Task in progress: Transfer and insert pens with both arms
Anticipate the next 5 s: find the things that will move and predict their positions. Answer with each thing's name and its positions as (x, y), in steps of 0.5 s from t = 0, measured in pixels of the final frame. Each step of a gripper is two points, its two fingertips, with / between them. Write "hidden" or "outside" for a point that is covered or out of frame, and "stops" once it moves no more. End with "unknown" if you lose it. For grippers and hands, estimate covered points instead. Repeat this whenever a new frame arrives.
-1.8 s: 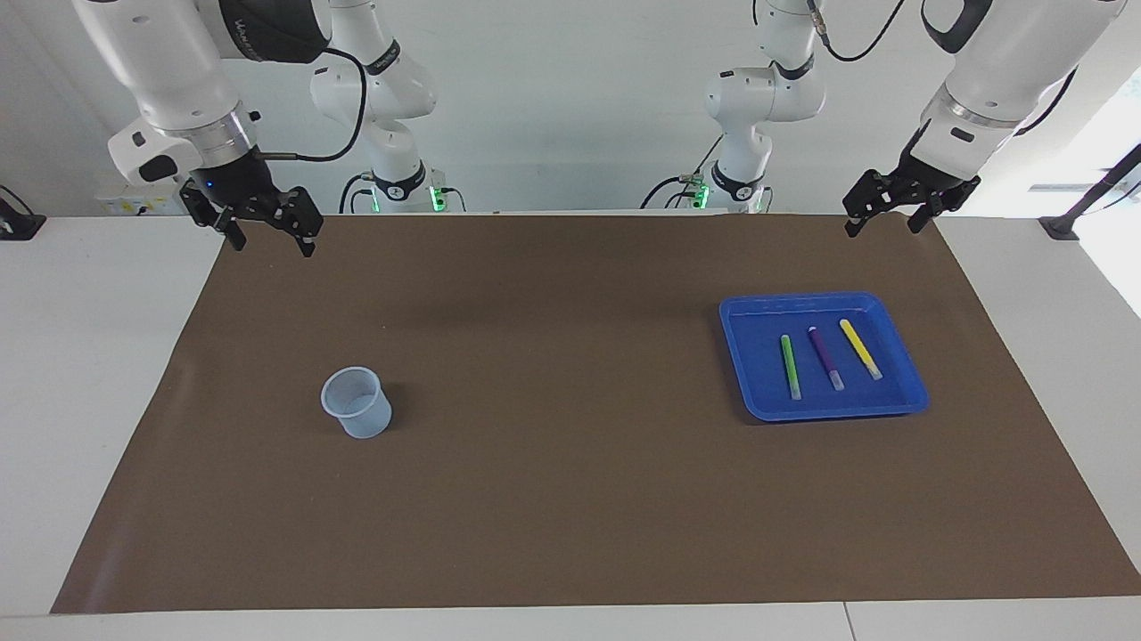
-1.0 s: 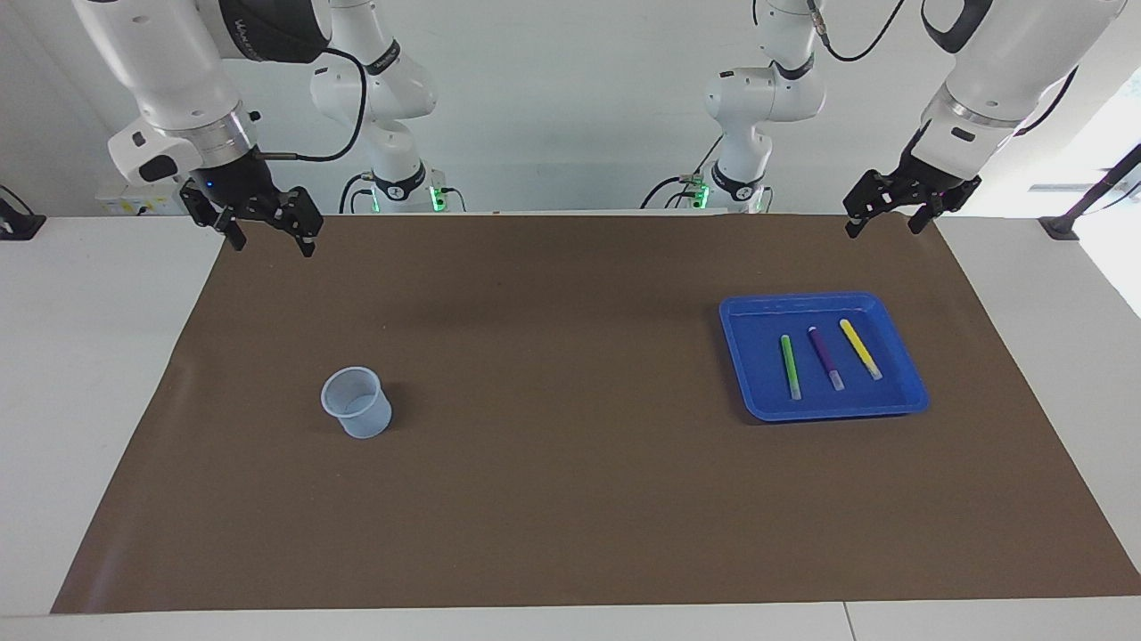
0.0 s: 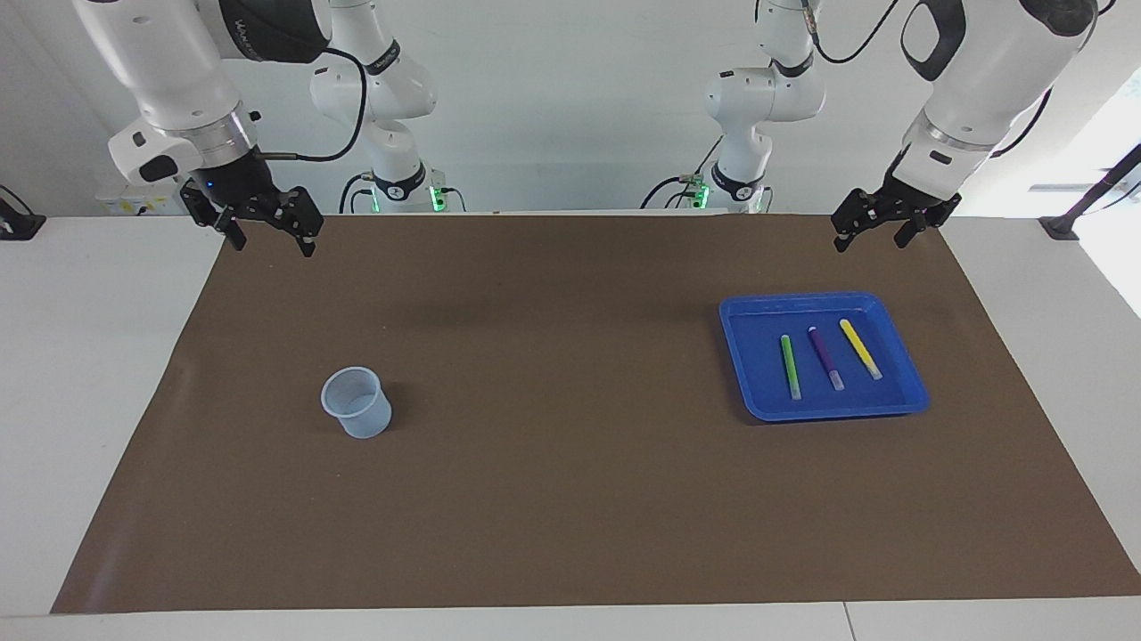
yellow pen: (861, 349) (861, 349) (861, 349) (861, 349) (861, 349) (860, 350) (858, 351) (866, 350) (877, 342) (797, 293) (728, 266)
robot's left gripper: (842, 253)/(896, 248) (849, 289)/(894, 281) (842, 330)/(881, 322) (840, 346)/(873, 339) (846, 357)/(875, 351) (848, 361)/(872, 356) (859, 362)/(866, 360) (867, 363)/(875, 362) (869, 344)/(876, 341) (809, 306)/(810, 301) (704, 275)/(704, 267)
robot's right gripper: (243, 245)/(307, 251) (243, 245)/(307, 251) (243, 245)/(307, 251) (243, 245)/(307, 251) (243, 245)/(307, 251) (243, 245)/(307, 251) (243, 245)/(307, 251) (243, 245)/(307, 251) (243, 245)/(307, 251) (243, 245)/(307, 251) (274, 246)/(337, 247)

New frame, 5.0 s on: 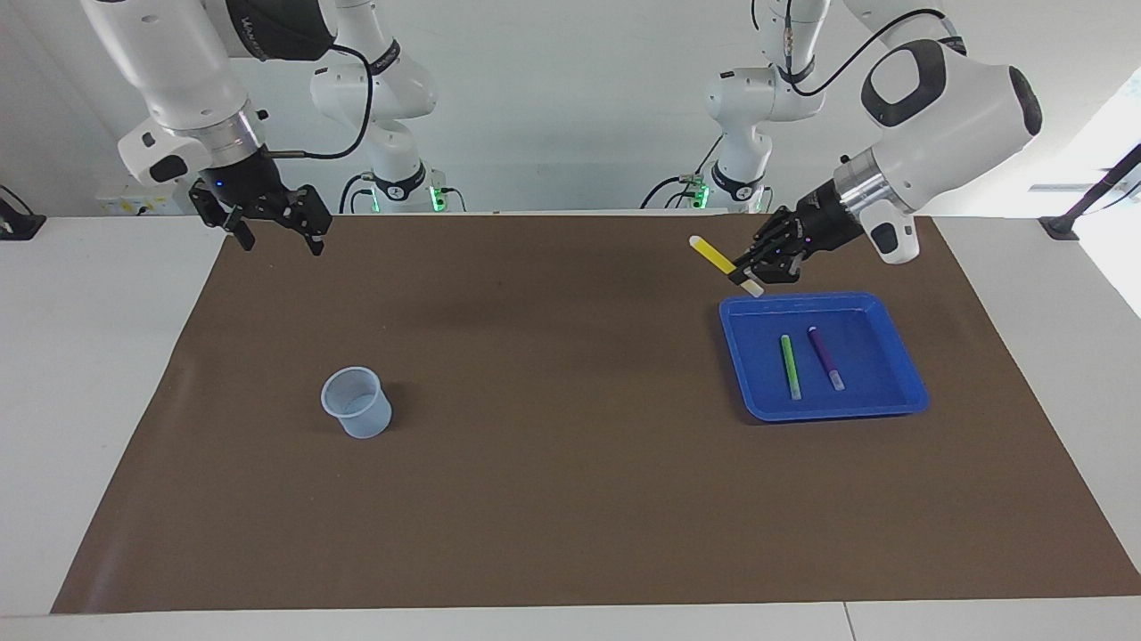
yellow pen: (726, 265) (609, 246) (572, 244) (563, 248) (563, 249) (563, 250) (563, 251) (543, 259) (466, 289) (390, 319) (337, 356)
robot's left gripper: (700, 275)/(700, 266) (611, 261)/(610, 252) (571, 258)/(569, 250) (569, 262)/(566, 254) (569, 263)/(565, 255) (569, 264)/(565, 256) (569, 265)/(566, 257) (569, 269)/(562, 254) (583, 280)/(565, 236) (598, 289)/(579, 247) (664, 311)/(661, 274)
robot's right gripper: (277, 246)/(340, 246) (376, 246)/(428, 235) (471, 236)/(523, 226) (502, 238)/(555, 227) (513, 239)/(560, 229) (532, 238)/(560, 231) (542, 238)/(552, 236) (533, 244)/(544, 242) (499, 261)/(510, 259) (382, 302)/(393, 300) (320, 338)/(332, 336)

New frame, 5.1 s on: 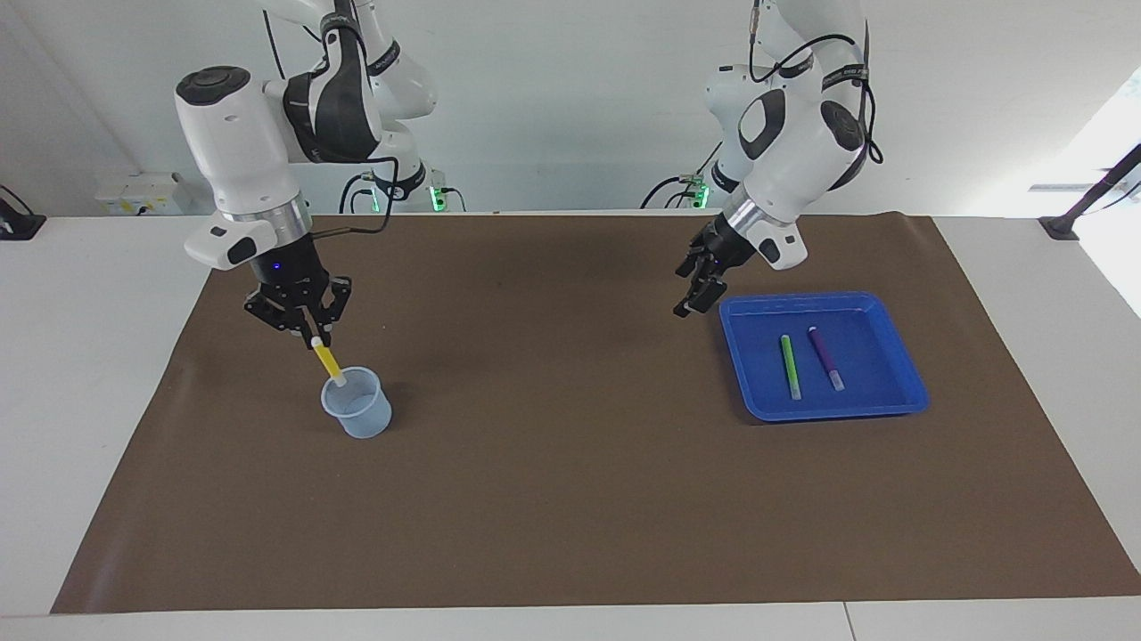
yellow pen: (330, 363) (335, 380) (337, 386) stops
purple pen: (825, 358) (825, 358) (825, 358) (825, 358) (825, 358) (827, 358) (835, 348) (813, 316) (716, 281) (604, 266) (565, 262)
robot's left gripper: (678, 314)/(678, 278) (765, 323)/(784, 296) (811, 343)/(854, 333) (817, 363)/(858, 363) (815, 370)/(846, 370) (827, 371)/(835, 371) (835, 362)/(843, 362) (821, 322)/(826, 318) (722, 293)/(722, 286) (604, 283)/(602, 275) (550, 275)/(547, 266)
robot's right gripper: (314, 345)/(326, 343) (319, 362)/(331, 360) (315, 364)/(326, 363) (312, 368)/(336, 364) (280, 344)/(339, 341) (262, 275)/(325, 278) (263, 255)/(328, 259) (265, 246)/(329, 249) (267, 247)/(331, 250) (326, 254)/(382, 249) (448, 240)/(501, 240)

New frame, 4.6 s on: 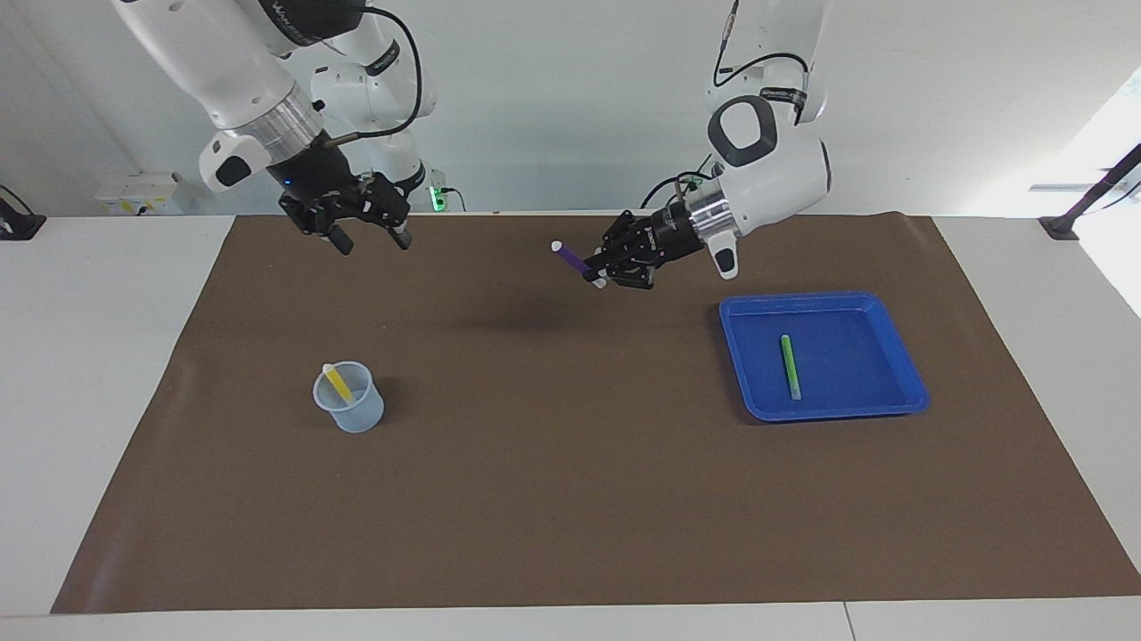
purple pen: (578, 264) (562, 261) (546, 259) (538, 258) (518, 269) (440, 300) (359, 344) (347, 368) (355, 380) (359, 387) (360, 388)
robot's left gripper: (586, 279)/(585, 271) (550, 275)/(547, 267) (542, 272)/(539, 264) (543, 273)/(540, 265) (548, 280)/(541, 264) (575, 300)/(551, 257) (621, 315)/(611, 275) (666, 325)/(680, 293) (731, 327)/(770, 312) (771, 354)/(818, 351) (769, 377)/(810, 376)
robot's right gripper: (350, 250)/(404, 245) (469, 242)/(521, 241) (502, 251)/(550, 250) (519, 256)/(535, 255) (512, 260)/(522, 260) (426, 296)/(437, 294) (343, 341)/(355, 339) (327, 363)/(338, 361) (342, 374)/(352, 372) (322, 374)/(366, 365) (290, 330)/(353, 322)

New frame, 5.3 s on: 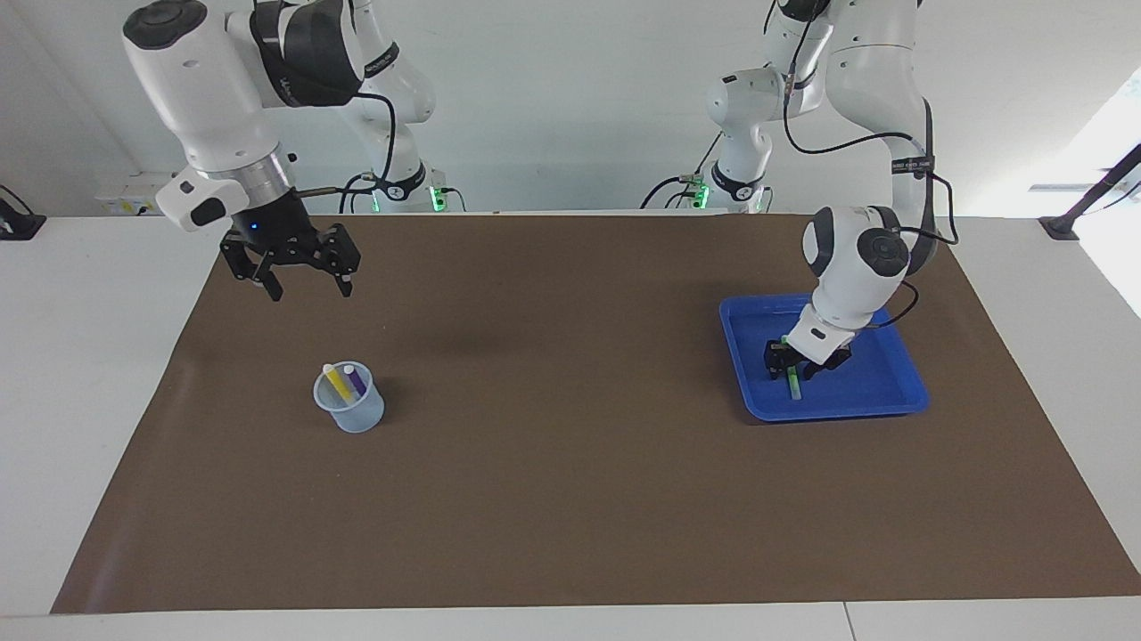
green pen: (790, 367) (791, 367) (798, 358) (759, 329) (681, 299) (631, 291) (542, 269) (542, 265) (542, 266) (544, 267) (530, 276)
robot's left gripper: (776, 379)/(804, 378) (789, 380)/(797, 380) (801, 368)/(808, 367) (762, 337)/(767, 332) (686, 309)/(688, 301) (592, 301)/(590, 292) (542, 278)/(540, 270) (547, 280)/(544, 272) (545, 280)/(543, 272) (548, 281)/(545, 273) (565, 302)/(548, 266)
robot's right gripper: (279, 289)/(343, 286) (274, 265)/(340, 265) (321, 260)/(385, 261) (323, 260)/(388, 261) (366, 258)/(425, 254) (467, 252)/(521, 243) (502, 271)/(554, 264) (506, 267)/(554, 261) (523, 263)/(555, 259) (532, 265)/(542, 263) (520, 270)/(531, 269)

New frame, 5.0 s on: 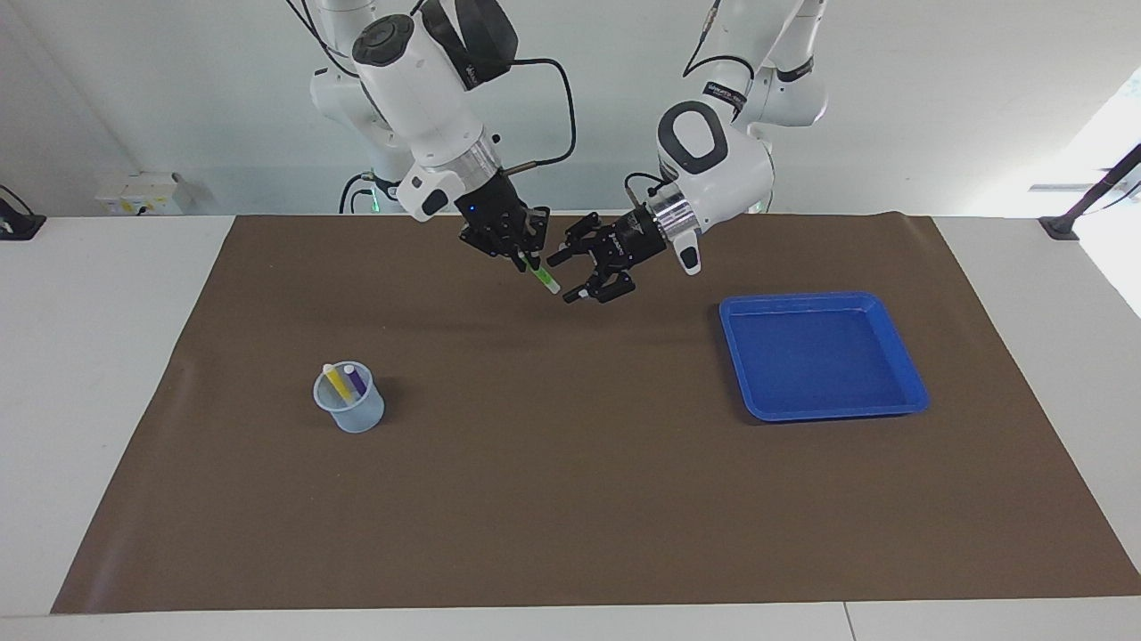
green pen: (538, 272) (450, 307) (357, 353) (326, 386) (331, 392) (333, 395) (337, 400) stops
robot's left gripper: (563, 300)/(548, 268) (592, 317)/(572, 276) (672, 338)/(673, 301) (755, 326)/(783, 297) (832, 290)/(886, 280) (840, 241)/(901, 240) (837, 242)/(899, 243) (836, 241)/(897, 242) (839, 239)/(900, 240) stops
robot's right gripper: (525, 268)/(535, 267) (437, 303)/(449, 302) (332, 352)/(344, 350) (315, 383)/(327, 381) (323, 389)/(335, 387) (324, 389)/(337, 387) (301, 389)/(352, 380) (269, 341)/(334, 336) (246, 278)/(313, 281) (241, 251)/(306, 256) (239, 254)/(305, 259)

